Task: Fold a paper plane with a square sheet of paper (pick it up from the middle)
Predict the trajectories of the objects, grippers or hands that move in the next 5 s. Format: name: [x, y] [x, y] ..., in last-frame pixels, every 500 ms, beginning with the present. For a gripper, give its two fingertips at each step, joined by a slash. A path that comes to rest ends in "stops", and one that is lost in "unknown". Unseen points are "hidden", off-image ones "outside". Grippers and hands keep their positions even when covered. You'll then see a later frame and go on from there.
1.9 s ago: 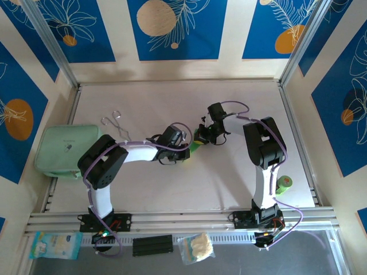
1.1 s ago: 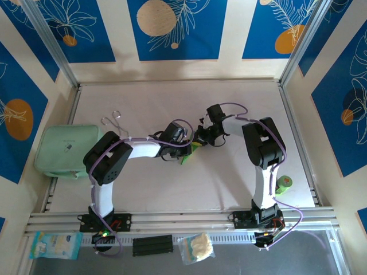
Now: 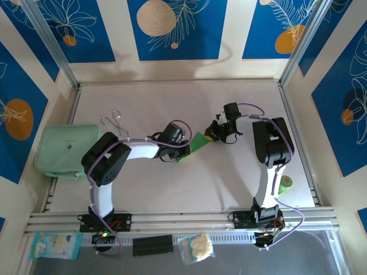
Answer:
green paper plane: [194, 146] [194, 146] [194, 146] [194, 146] [195, 147] [195, 147] [195, 147] [192, 146] [187, 145] [183, 146] [179, 146]
robot's left gripper: [188, 152]/[189, 152] [188, 153]/[188, 153] [188, 153]/[188, 153] [188, 154]/[188, 154] [188, 154]/[188, 154] [178, 140]/[188, 138] [146, 141]/[165, 137] [142, 142]/[161, 138] [143, 143]/[162, 137] [137, 139]/[154, 132] [149, 145]/[159, 140]
robot's right gripper: [205, 136]/[206, 137] [211, 132]/[211, 132] [196, 143]/[196, 143] [207, 141]/[207, 141] [217, 136]/[217, 136] [208, 137]/[215, 141] [192, 142]/[205, 147] [198, 149]/[207, 152] [202, 149]/[202, 149] [178, 136]/[178, 136] [180, 144]/[180, 144]

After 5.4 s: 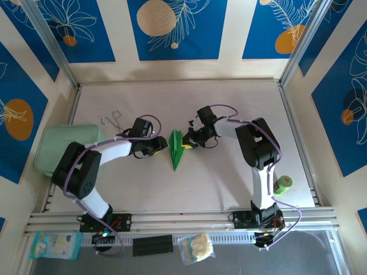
robot's left gripper: [160, 150]/[167, 146] [168, 146]/[171, 144] [167, 146]/[167, 145] [162, 148]/[164, 147] [170, 149]/[174, 147] [173, 153]/[177, 151] [175, 155]/[179, 153] [177, 155]/[183, 154] [177, 156]/[182, 156] [175, 156]/[179, 156] [173, 155]/[174, 156]
robot's right gripper: [183, 146]/[183, 146] [183, 146]/[183, 146] [186, 147]/[186, 147] [186, 147]/[186, 147] [186, 147]/[186, 147] [186, 147]/[186, 147] [186, 147]/[186, 148] [186, 147]/[186, 147] [186, 147]/[186, 147] [186, 147]/[186, 147] [191, 138]/[195, 141]

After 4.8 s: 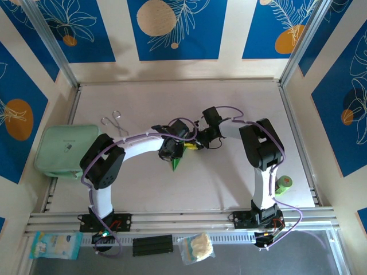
green paper plane: [178, 148] [178, 147] [179, 146] [178, 144] [177, 133] [176, 125] [176, 125] [175, 125] stops
robot's left gripper: [175, 156]/[175, 156] [173, 154]/[176, 155] [174, 154]/[177, 154] [175, 154]/[176, 155] [172, 135]/[173, 135] [173, 133]/[176, 133] [171, 134]/[177, 134] [170, 134]/[177, 134] [170, 133]/[177, 132] [169, 126]/[179, 125] [135, 118]/[157, 115]
robot's right gripper: [185, 144]/[188, 146] [197, 134]/[202, 137] [198, 135]/[203, 138] [198, 135]/[204, 138] [200, 131]/[210, 136] [199, 131]/[213, 136] [199, 132]/[213, 137] [199, 132]/[213, 138] [199, 132]/[213, 138] [200, 132]/[214, 137] [216, 111]/[235, 114]

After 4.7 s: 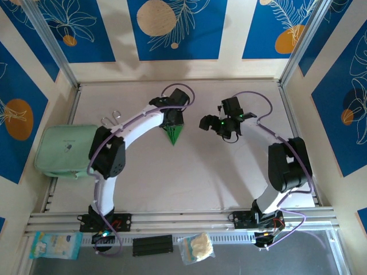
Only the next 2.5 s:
robot's left gripper: [165, 122]/[177, 121] [120, 126]/[141, 122] [102, 132]/[123, 129] [103, 138]/[123, 138] [110, 134]/[129, 135] [109, 130]/[129, 131]
robot's right gripper: [203, 127]/[218, 133] [226, 112]/[246, 115] [242, 128]/[262, 132] [238, 126]/[257, 127] [234, 128]/[253, 128] [234, 127]/[253, 128]

